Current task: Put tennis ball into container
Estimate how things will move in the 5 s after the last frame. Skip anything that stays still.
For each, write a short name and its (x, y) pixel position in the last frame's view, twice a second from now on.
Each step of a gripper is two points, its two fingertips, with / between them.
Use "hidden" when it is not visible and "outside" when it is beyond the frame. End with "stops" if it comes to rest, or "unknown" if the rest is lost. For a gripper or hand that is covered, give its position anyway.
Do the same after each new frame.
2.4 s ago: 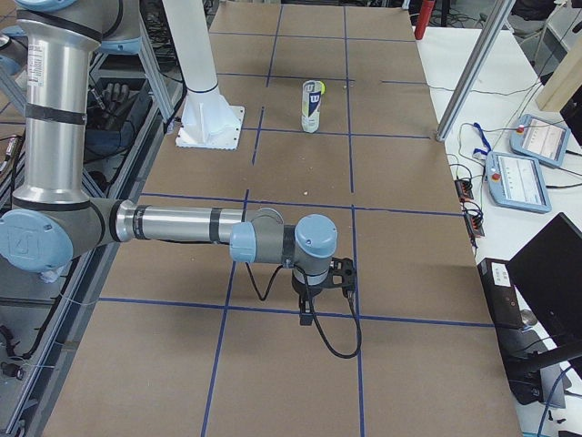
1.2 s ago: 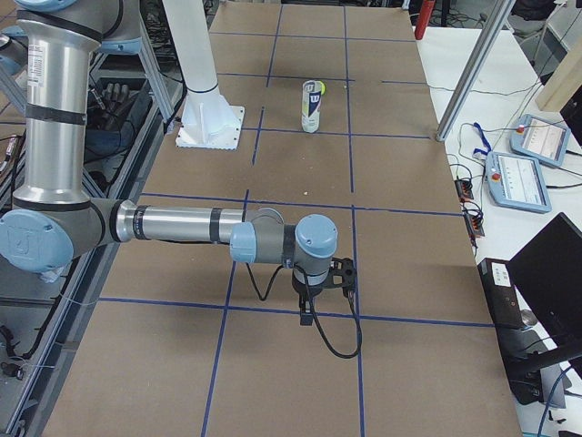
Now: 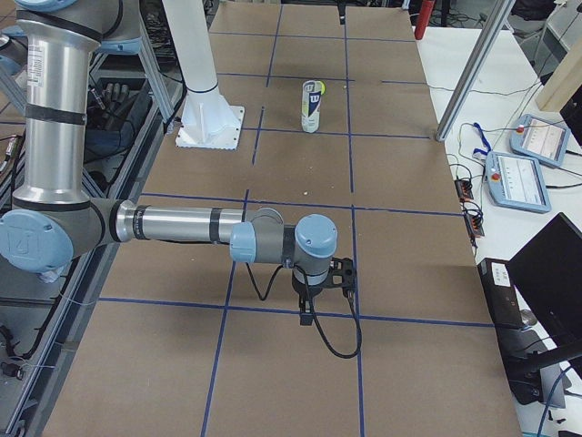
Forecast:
yellow tennis ball: (318, 88) (318, 88) (318, 88) (318, 88) (318, 88) (319, 87) (319, 86) (319, 84) (322, 58) (321, 45) (317, 49)
right gripper: (343, 25)/(342, 17) (331, 52)/(331, 45) (324, 72)/(324, 64) (321, 82)/(321, 73) (317, 91)/(317, 82) (317, 92)/(317, 83) (318, 90)/(318, 83) (319, 88)/(319, 81) (322, 63)/(322, 56) (322, 50)/(321, 42) (318, 54)/(317, 46)

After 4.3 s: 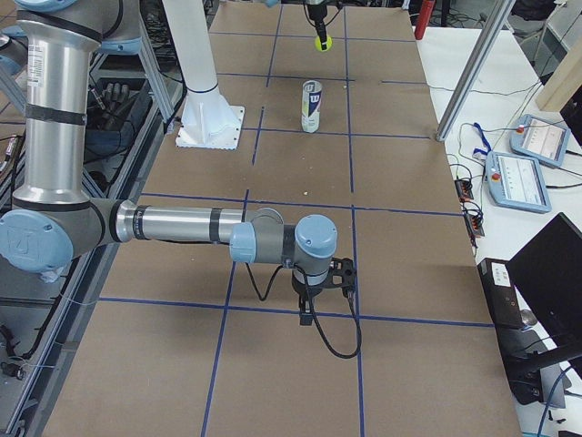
yellow tennis ball: (323, 43) (319, 47) (316, 54) (315, 65) (313, 76) (313, 82) (312, 87) (312, 92) stops
right gripper: (324, 48)/(323, 41) (320, 53)/(319, 44) (317, 59)/(316, 50) (316, 71)/(315, 61) (316, 82)/(315, 72) (315, 82)/(314, 72) (314, 80)/(314, 69) (315, 75)/(315, 65) (334, 44)/(333, 36) outside outside

